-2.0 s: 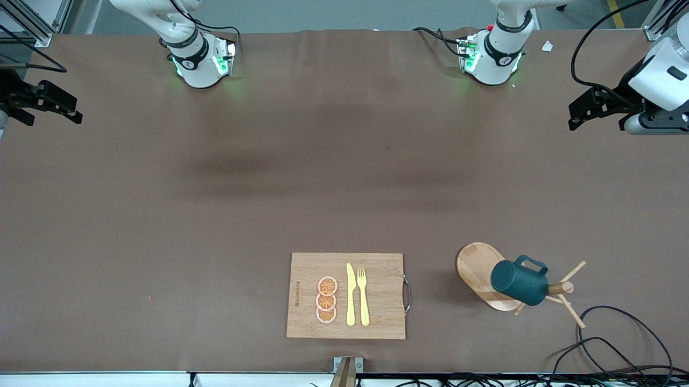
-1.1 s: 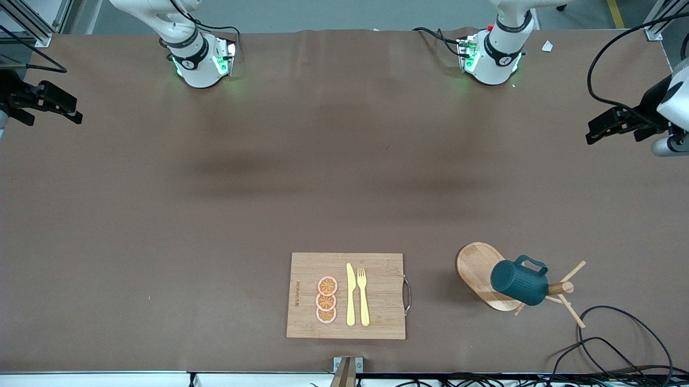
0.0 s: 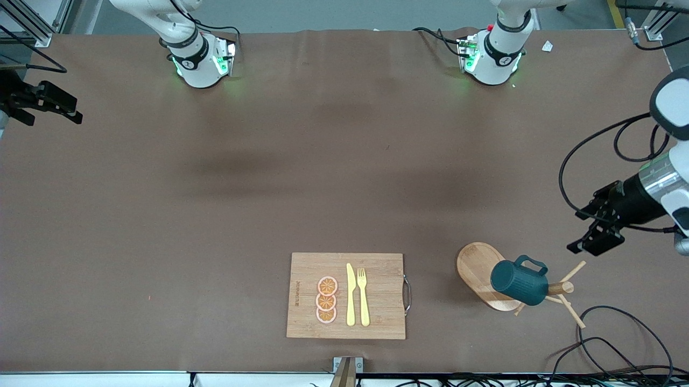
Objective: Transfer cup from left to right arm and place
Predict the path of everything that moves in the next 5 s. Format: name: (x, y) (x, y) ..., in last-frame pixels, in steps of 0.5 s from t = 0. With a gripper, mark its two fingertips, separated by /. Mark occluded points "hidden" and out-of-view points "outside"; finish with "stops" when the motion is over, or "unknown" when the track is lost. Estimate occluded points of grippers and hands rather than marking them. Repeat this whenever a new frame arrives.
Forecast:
dark teal cup: (520, 281) (520, 281) (520, 281) (520, 281) (520, 281) (519, 280) (519, 279) (518, 279) (518, 279) (523, 282) (507, 273)
robot's left gripper: (571, 250)/(577, 219) (561, 284)/(552, 248) (539, 290)/(529, 254) (534, 290)/(525, 256) (530, 292)/(521, 258) (521, 292)/(514, 258) (522, 292)/(515, 259) (521, 295)/(514, 262) (521, 295)/(515, 265) (526, 298)/(519, 268) (511, 289)/(505, 259)

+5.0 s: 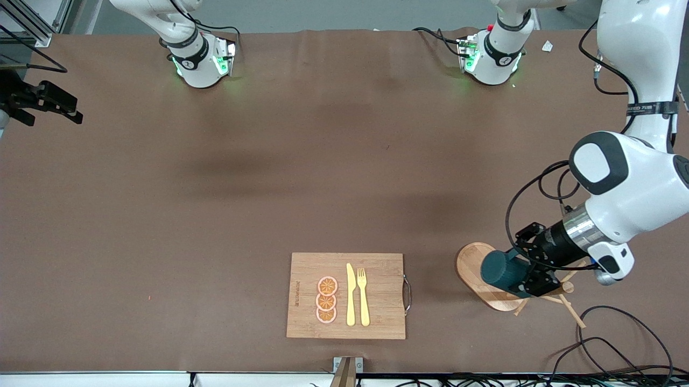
dark teal cup: (508, 273) (478, 264) (409, 235) (359, 214) (346, 204) (338, 191) (331, 187) stops
robot's left gripper: (513, 290)/(507, 259) (480, 281)/(478, 251) (405, 249)/(415, 224) (341, 217)/(361, 200) (328, 210)/(350, 197) (324, 193)/(347, 184) (317, 191)/(341, 187) (315, 190)/(339, 188) (314, 189)/(341, 187) (313, 167)/(339, 162) (310, 145)/(335, 137)
robot's right gripper: (35, 122)/(79, 120) (35, 122)/(79, 120) (35, 122)/(79, 120) (35, 122)/(80, 120) (35, 122)/(80, 120) (35, 122)/(80, 120) (41, 127)/(84, 125) (69, 169)/(108, 167) (92, 180)/(128, 179) (156, 182)/(190, 190) (223, 184)/(253, 198)

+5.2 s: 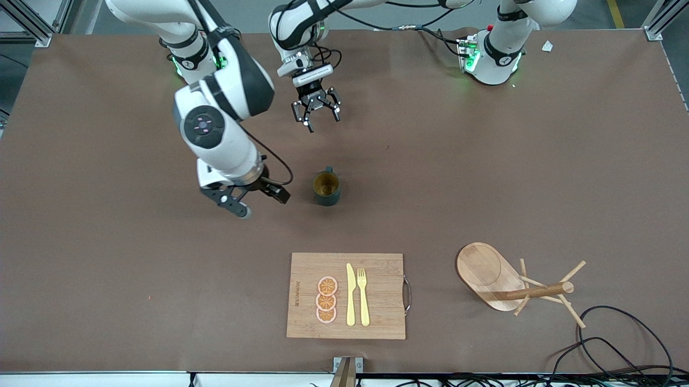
dark teal cup: (327, 188) (327, 188) (327, 188) (327, 188) (308, 192) (282, 198) (227, 201) (173, 200) (149, 196) (150, 195) (154, 195)
robot's left gripper: (313, 132)/(337, 122) (335, 111)/(358, 98) (354, 92)/(376, 75) (385, 96)/(411, 74) (448, 122)/(477, 96) (515, 141)/(554, 119) (565, 144)/(611, 131) (577, 142)/(628, 137) (584, 130)/(634, 130) (583, 128)/(633, 127) (588, 124)/(637, 122)
robot's right gripper: (254, 183)/(281, 199) (288, 174)/(312, 191) (298, 174)/(321, 190) (311, 175)/(324, 184) (318, 179)/(319, 179) (280, 196)/(281, 196) (208, 209)/(210, 208) (150, 209)/(151, 208) (133, 205)/(134, 204) (133, 203)/(134, 202) (138, 201)/(139, 200)

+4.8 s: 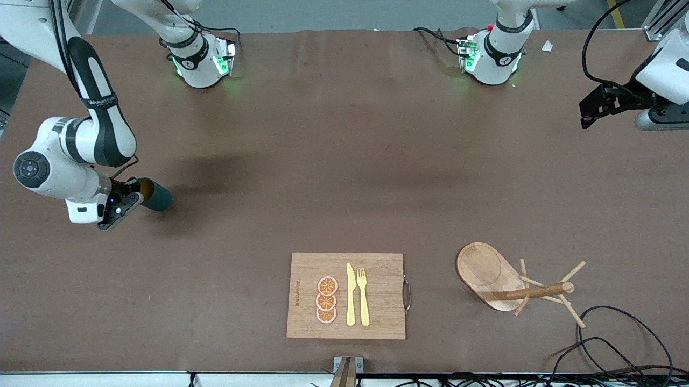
robot's left gripper: (584, 126)/(634, 125) (590, 122)/(640, 120) (588, 121)/(638, 119) (589, 118)/(640, 116) (595, 115)/(646, 113) (592, 115)/(643, 113) (599, 112)/(650, 109) (594, 114)/(643, 112) (585, 116)/(634, 118) (580, 118)/(627, 121) (582, 119)/(630, 121)
robot's right gripper: (135, 202)/(136, 201) (138, 203)/(141, 199) (119, 207)/(141, 191) (86, 209)/(116, 192) (48, 200)/(88, 191) (38, 181)/(78, 171) (20, 153)/(63, 143) (34, 125)/(78, 128) (29, 110)/(73, 111) (24, 106)/(68, 106) (20, 107)/(65, 105)

